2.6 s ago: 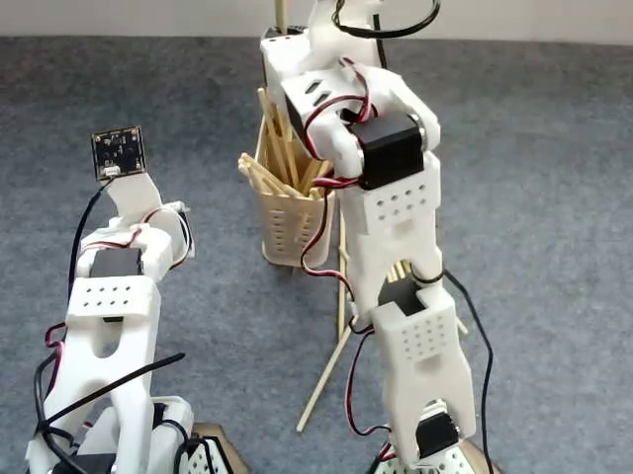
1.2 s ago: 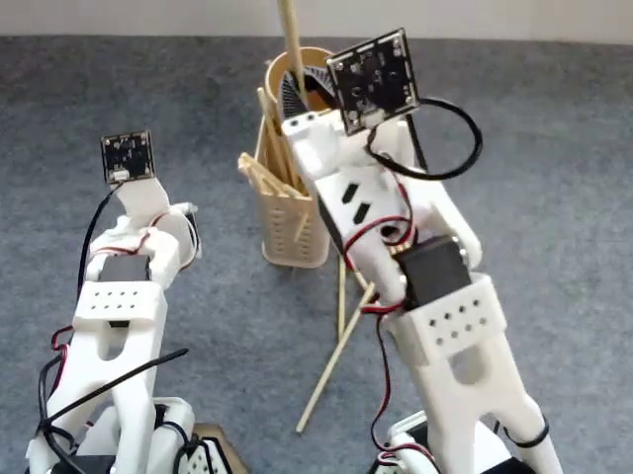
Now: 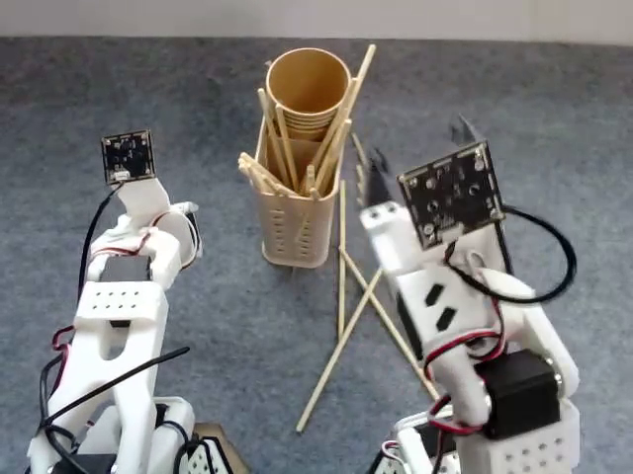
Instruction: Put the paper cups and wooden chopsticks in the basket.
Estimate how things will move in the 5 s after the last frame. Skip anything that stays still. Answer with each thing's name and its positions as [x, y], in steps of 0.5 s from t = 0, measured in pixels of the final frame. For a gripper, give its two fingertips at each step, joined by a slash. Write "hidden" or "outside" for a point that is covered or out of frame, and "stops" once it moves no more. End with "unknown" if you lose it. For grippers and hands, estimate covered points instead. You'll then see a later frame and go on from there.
wooden chopstick: hidden [417, 254] [417, 254] [416, 254] [413, 254] [415, 181] [399, 74] [320, 54] [295, 86] [292, 96] [290, 98]
right gripper: [376, 151]/[460, 118] [404, 259]/[453, 234] [409, 273]/[456, 253] [414, 277]/[446, 264] [417, 273]/[433, 266] [415, 219]/[429, 215] [393, 135]/[409, 133] [312, 92]/[329, 89] [291, 124]/[307, 119] [295, 119]/[319, 109] [302, 101]/[335, 86]

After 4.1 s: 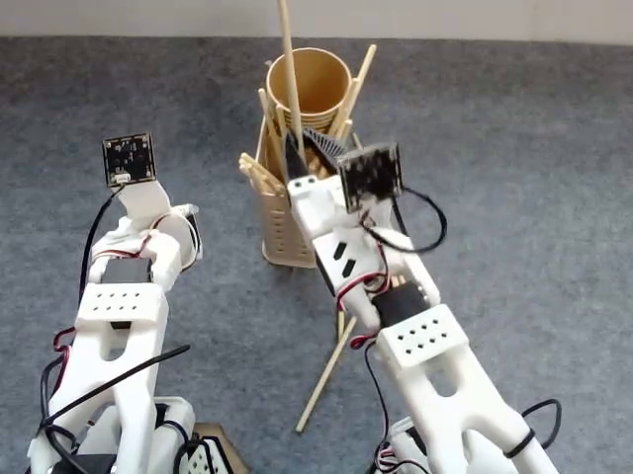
wooden chopstick: [294, 94] [292, 96] [290, 99] [294, 94] [272, 113] [234, 148] [229, 156] [231, 156] [221, 152] [240, 136] [260, 120]
left gripper: [156, 225]/[172, 223] [156, 225]/[172, 223] [156, 224]/[172, 222] [156, 224]/[172, 222] [156, 224]/[172, 222] [155, 224]/[171, 222] [151, 222]/[167, 220] [108, 214]/[124, 210] [113, 212]/[129, 208] [117, 213]/[133, 209] [121, 214]/[137, 210]
right gripper: [290, 133]/[306, 128] [297, 116]/[322, 105] [304, 98]/[338, 81] [296, 106]/[330, 90] [295, 100]/[328, 88] [282, 107]/[314, 95] [236, 161]/[270, 141] [215, 185]/[241, 161] [225, 166]/[236, 156] [237, 142]/[250, 133] [250, 118]/[264, 110]

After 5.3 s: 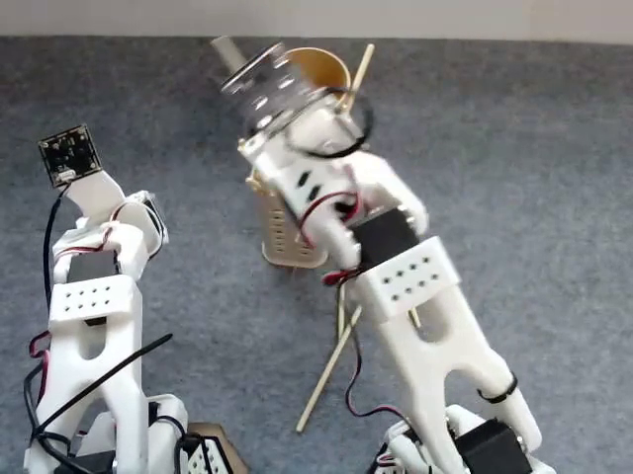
wooden chopstick: [272, 111] [320, 139] [312, 181] stops
wooden chopstick: [385, 261] [385, 261] [385, 261] [385, 261] [385, 261] [385, 261] [385, 261] [385, 256] [402, 211] [416, 122] [394, 44]
wooden chopstick: [390, 248] [390, 248] [390, 248] [390, 248] [390, 248] [390, 248] [390, 248] [389, 245] [405, 205] [421, 123] [397, 49]
wooden chopstick: [386, 239] [386, 239] [386, 239] [386, 239] [386, 239] [386, 239] [386, 239] [385, 238] [383, 228] [380, 219] [379, 227]
right gripper: [258, 104]/[272, 96] [322, 32]/[337, 33] [349, 80]/[375, 75] [389, 176]/[433, 163] [388, 220]/[428, 206] [388, 264]/[422, 249] [388, 279]/[415, 267] [391, 275]/[409, 268] [406, 233]/[420, 228] [413, 142]/[430, 139] [388, 65]/[408, 65]

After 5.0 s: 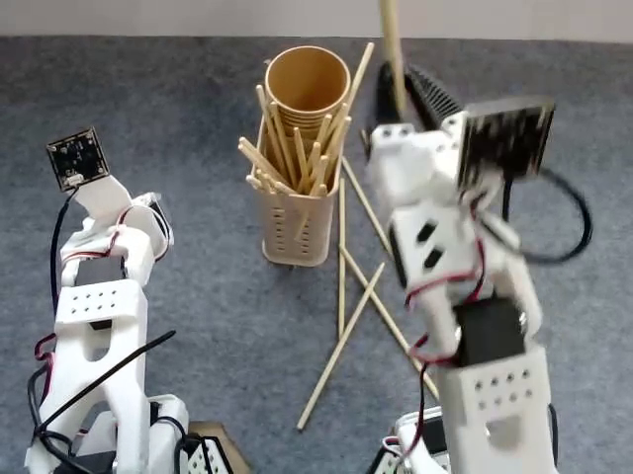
wooden chopstick: [394, 44] [287, 94] [278, 102] [269, 110] [260, 122] [255, 134] [265, 166] [288, 241] [312, 316] [316, 331] [316, 331]
wooden chopstick: [397, 49] [290, 96] [281, 103] [273, 111] [268, 122] [270, 135] [286, 149] [322, 174] [358, 199] [365, 204] [365, 204]
left gripper: [130, 215]/[145, 211] [135, 215]/[150, 211] [138, 170]/[183, 171] [142, 125]/[217, 130] [153, 87]/[241, 93] [180, 69]/[248, 68] [182, 64]/[232, 57] [136, 61]/[185, 52] [90, 58]/[138, 46] [100, 167]/[133, 164] [127, 205]/[157, 203]
right gripper: [388, 65]/[408, 65] [299, 134]/[315, 130] [292, 148]/[309, 143] [286, 162]/[303, 156] [284, 179]/[301, 174] [287, 194]/[305, 189] [307, 205]/[327, 200] [359, 230]/[381, 225] [410, 256]/[436, 250] [408, 283]/[440, 271] [360, 308]/[391, 286]

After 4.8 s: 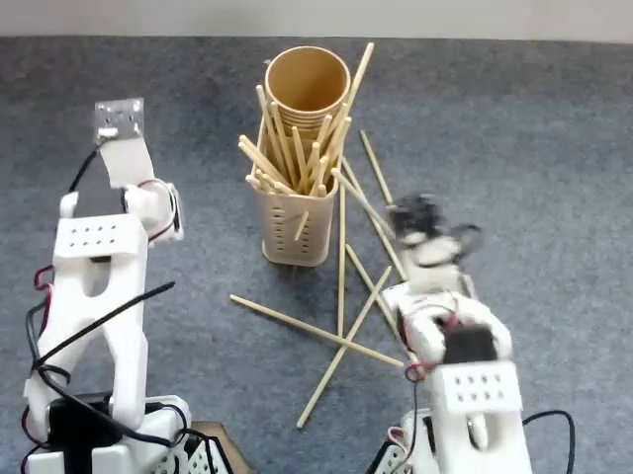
wooden chopstick: [316, 331] [316, 331] [316, 331] [318, 324] [282, 188] [283, 139] [285, 91] [290, 152] [296, 212] stops
left gripper: [129, 201]/[158, 200] [126, 209]/[154, 207] [124, 207]/[152, 205] [125, 209]/[153, 207] [125, 209]/[153, 207] [126, 211]/[154, 209] [127, 212]/[155, 210] [132, 218]/[158, 216] [136, 223]/[161, 222] stops
right gripper: [396, 294]/[432, 276] [306, 328]/[328, 299] [315, 336]/[331, 315] [318, 330]/[325, 320] [288, 210]/[302, 200] [282, 161]/[298, 155] [277, 112]/[295, 109] [332, 163]/[365, 152] [387, 215]/[435, 196] [363, 262]/[408, 224] [363, 247]/[402, 202]

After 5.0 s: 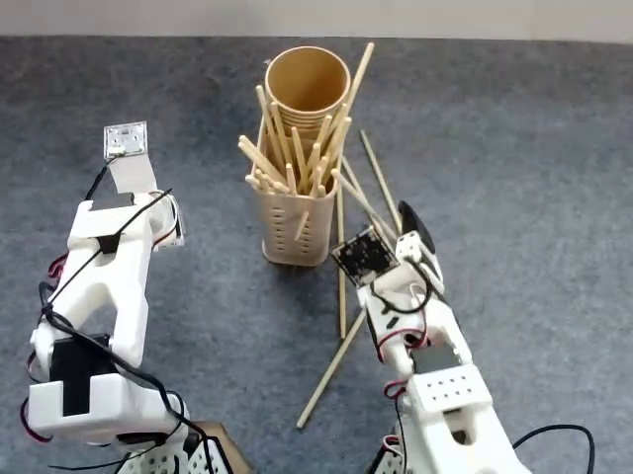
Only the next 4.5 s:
wooden chopstick: [365, 204] [381, 199] [398, 195] [408, 192] [408, 192] [416, 191] [438, 185] [402, 135] [327, 55] [299, 67]
wooden chopstick: [389, 199] hidden hidden hidden hidden hidden [450, 183] [405, 136] [329, 57] [301, 69]
right gripper: [363, 247]/[402, 202] [383, 234]/[419, 198] [403, 221]/[437, 194] [412, 212]/[447, 191] [411, 211]/[445, 191] [420, 211]/[446, 196] [440, 204]/[457, 196] [400, 153]/[415, 150] [320, 73]/[338, 74] [296, 92]/[312, 89]

